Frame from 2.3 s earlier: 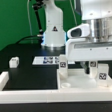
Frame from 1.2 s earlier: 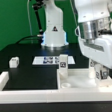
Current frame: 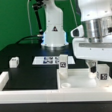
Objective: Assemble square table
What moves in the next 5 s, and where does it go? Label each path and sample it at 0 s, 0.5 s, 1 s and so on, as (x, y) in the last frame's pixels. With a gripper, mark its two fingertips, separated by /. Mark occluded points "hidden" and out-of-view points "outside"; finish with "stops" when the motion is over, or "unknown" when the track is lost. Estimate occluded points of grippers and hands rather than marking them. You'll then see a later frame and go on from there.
white table leg with markers: (103, 77) (103, 77) (102, 77) (102, 76) (101, 76) (99, 76) stops
white square tabletop: (84, 80) (84, 80) (84, 80) (84, 80) (84, 79) (82, 79) stops
gripper: (96, 72)/outside (94, 75)/outside (99, 75)/(108, 76) (102, 74)/(106, 77) (103, 75)/(103, 78) (101, 74)/(100, 79) (94, 58)/(96, 63) (95, 60)/(96, 65) (75, 54)/(80, 57) (69, 54)/(80, 55) (48, 53)/(63, 52)

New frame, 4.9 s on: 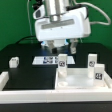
gripper: (54, 53)/(70, 53) (38, 52)/(55, 52) (37, 53)/(54, 52) (12, 54)/(28, 54) (13, 54)/(30, 54) outside/(15, 61) (3, 63)/(18, 61) (5, 64)/(20, 62) (5, 64)/(19, 62) (8, 63)/(19, 62) (10, 63)/(17, 63)

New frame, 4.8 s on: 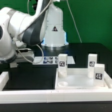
white table leg with markers: (14, 62) (14, 62) (20, 45) (22, 44) (27, 44) (37, 46) (47, 48) (54, 50) (56, 59) (54, 61) (50, 61)
gripper: (10, 63)/(17, 63) (10, 63)/(17, 63) (15, 48)/(22, 47) (17, 45)/(25, 45) (20, 37)/(29, 37) (17, 38)/(26, 38) (44, 44)/(54, 44) (48, 44)/(58, 45) (50, 53)/(59, 54) (54, 56)/(64, 56) (52, 57)/(62, 57)

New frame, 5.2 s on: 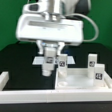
white table leg with markers: (99, 76) (99, 76) (99, 76) (99, 76) (100, 76) (100, 76) (100, 76) (100, 76) (100, 76) (100, 76) (101, 75)
white table leg with markers: (49, 61) (61, 63) (64, 69) (64, 73) (65, 74) stops
gripper: (42, 56)/(52, 56) (53, 58)/(62, 57) (58, 64)/(67, 64) (58, 68)/(67, 67) (60, 71)/(69, 71) (58, 72)/(72, 72) (55, 72)/(75, 72) (55, 66)/(76, 64) (56, 69)/(77, 65) (59, 71)/(77, 69) (61, 71)/(71, 70)

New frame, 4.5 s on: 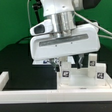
white table leg with markers: (100, 76) (101, 75) (102, 76) stops
gripper: (59, 71)/(77, 69) (61, 71)/(71, 70) (62, 71)/(70, 71) (64, 71)/(68, 72) (58, 72)/(76, 72) (57, 74)/(78, 72) (62, 74)/(72, 73) (61, 73)/(69, 74) (62, 73)/(67, 74) (63, 72)/(67, 74) (59, 73)/(75, 74)

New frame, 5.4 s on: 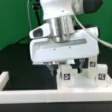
gripper: (57, 75)/(77, 73) (60, 74)/(73, 74) (62, 74)/(68, 75) (67, 73)/(70, 75) (65, 73)/(79, 75) (59, 74)/(79, 73) (62, 74)/(75, 73) (62, 74)/(71, 74) (65, 73)/(70, 75) (66, 73)/(69, 76) (69, 73)/(67, 76)

